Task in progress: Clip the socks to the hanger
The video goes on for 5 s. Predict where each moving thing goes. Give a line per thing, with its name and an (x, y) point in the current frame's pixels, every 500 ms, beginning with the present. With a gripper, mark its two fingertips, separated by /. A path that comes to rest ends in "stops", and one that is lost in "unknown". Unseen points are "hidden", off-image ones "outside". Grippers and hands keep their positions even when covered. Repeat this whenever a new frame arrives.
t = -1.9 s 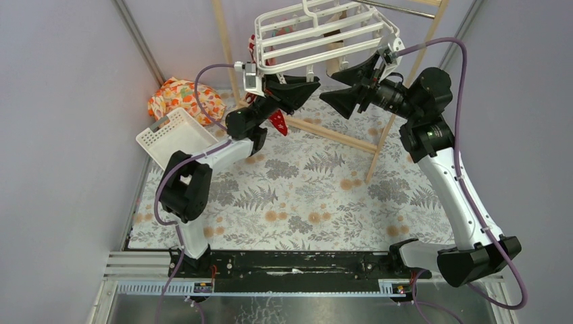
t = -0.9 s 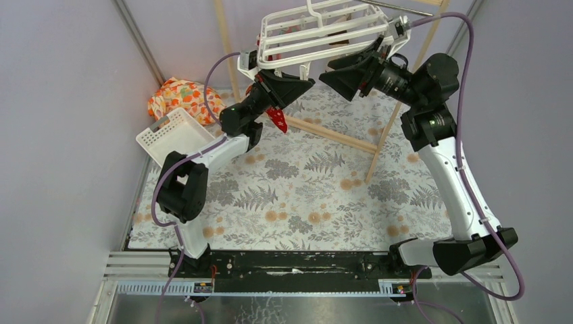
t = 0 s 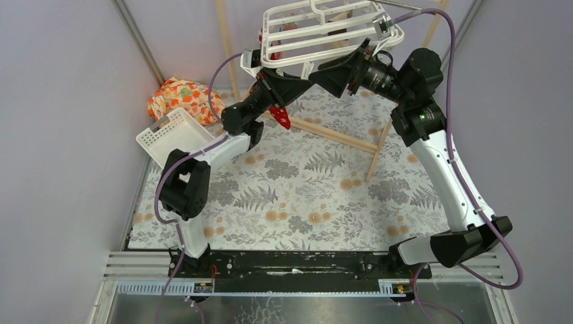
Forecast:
white clip hanger: (329, 28) (329, 26) (330, 26) (330, 26) (329, 26) (328, 27) (332, 28) (326, 29) (315, 30) (317, 30) (321, 30)
red Christmas sock: (277, 110) (281, 107) (280, 109) (280, 109) (284, 111) (285, 110) (286, 110) (278, 111) (272, 106) (271, 103) (271, 99)
robot's left gripper: (311, 78)/(309, 78) (313, 77)/(311, 78) (313, 77)/(311, 77) (313, 77)/(311, 77) (316, 78)/(314, 79) (317, 79)/(315, 80) (317, 81)/(315, 81) (312, 88)/(307, 94) (308, 81)/(303, 92) (306, 74)/(304, 82) (309, 65)/(309, 70)

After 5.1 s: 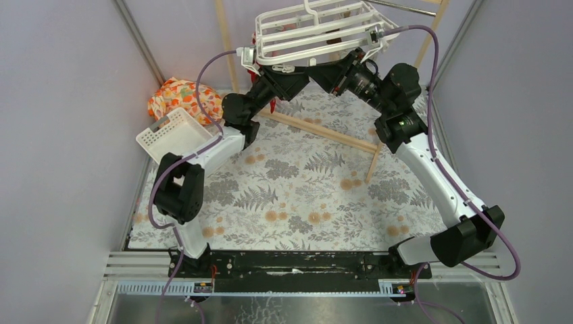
red Christmas sock: (271, 98) (267, 108) (273, 114) (275, 111) (275, 108) (274, 112) (271, 111) (265, 113) (274, 108) stops
robot's left gripper: (311, 66)/(311, 71) (308, 75)/(306, 80) (311, 74)/(310, 79) (311, 70)/(312, 73) (313, 69)/(313, 70) (313, 69)/(313, 70) (303, 68)/(303, 70) (300, 73)/(298, 74) stops

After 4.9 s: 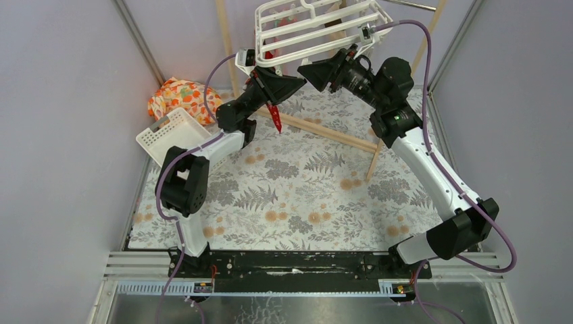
white clip hanger: (320, 25) (320, 24) (319, 24) (317, 26) (314, 28) (312, 29) stops
red Christmas sock: (273, 112) (275, 110) (274, 110) (277, 107) (281, 104) (284, 101) (284, 107) (285, 111) stops
robot's left gripper: (302, 76)/(300, 76) (302, 76)/(300, 77) (303, 77)/(301, 77) (306, 93)/(297, 94) (309, 119)/(300, 113) (310, 147)/(324, 147) (256, 161)/(282, 158) (216, 153)/(238, 141) (211, 157)/(231, 145) (213, 154)/(223, 146) (221, 148)/(221, 148)
robot's right gripper: (299, 68)/(308, 64) (298, 65)/(305, 62) (299, 64)/(302, 63) (300, 68)/(303, 67) (300, 68)/(303, 67) (301, 71)/(304, 70) (308, 74)/(311, 73) (314, 72)/(317, 72) stops

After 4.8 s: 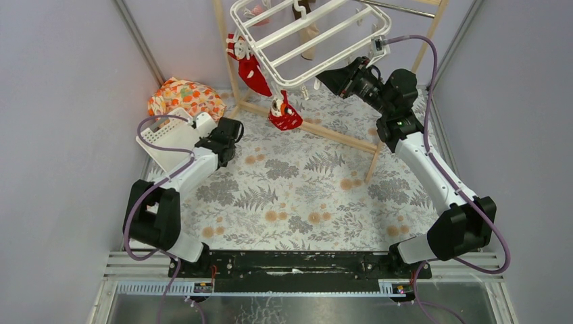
tan sock with purple stripes: hidden (218, 139) (221, 148) (223, 157) (223, 156) (224, 156) (226, 161) (227, 163) (227, 162) (227, 161) (230, 159)
robot's left gripper: (219, 150)/(221, 148) (218, 132)/(218, 132) (229, 160)/(229, 160) (231, 163)/(231, 163) (220, 179)/(229, 167) (218, 172)/(229, 164) (220, 173)/(233, 166) (226, 179)/(240, 170) (230, 177)/(242, 168) (236, 171)/(248, 163) (246, 165)/(251, 162)

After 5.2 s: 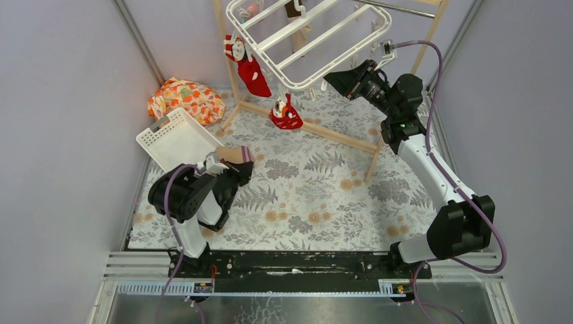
white clip hanger: (306, 31) (309, 31) (315, 32) (320, 32) stops
tan sock with purple stripes: (232, 158) (252, 149) (273, 167) (284, 152) (297, 134) (307, 123) (310, 114) stops
robot's left gripper: (252, 160)/(252, 160) (255, 149)/(255, 149) (272, 170)/(272, 170) (274, 148)/(274, 148) (290, 129)/(290, 129) (303, 117)/(303, 117) (309, 105)/(309, 105) stops

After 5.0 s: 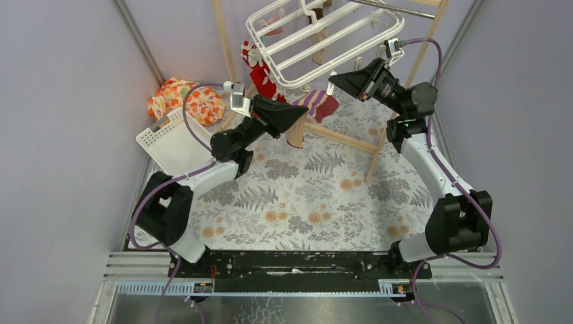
tan sock with purple stripes: (311, 115) (311, 110) (305, 108) (307, 107) (309, 107) (310, 105) (311, 104) (316, 103) (320, 107) (319, 107) (331, 102)
red Christmas sock: (286, 113) hidden (280, 110) (281, 111) (286, 116) (289, 121) (288, 117) (282, 103) (286, 107) (274, 108) (280, 114)
robot's left gripper: (305, 103)/(305, 103) (306, 96)/(306, 96) (300, 90)/(300, 90) (304, 92)/(304, 92) (305, 90)/(305, 90) (310, 89)/(310, 89) (310, 90)/(310, 90) (309, 97)/(310, 99) (307, 113)/(310, 130) (298, 127)/(306, 141) (258, 138)/(277, 140)
robot's right gripper: (330, 77)/(329, 77) (330, 77)/(329, 78) (330, 77)/(329, 78) (330, 77)/(330, 78) (330, 77)/(330, 77) (330, 79)/(330, 79) (330, 81)/(329, 82) (330, 82)/(329, 83) (327, 88)/(330, 89) (331, 104)/(341, 104) (336, 125)/(351, 126)

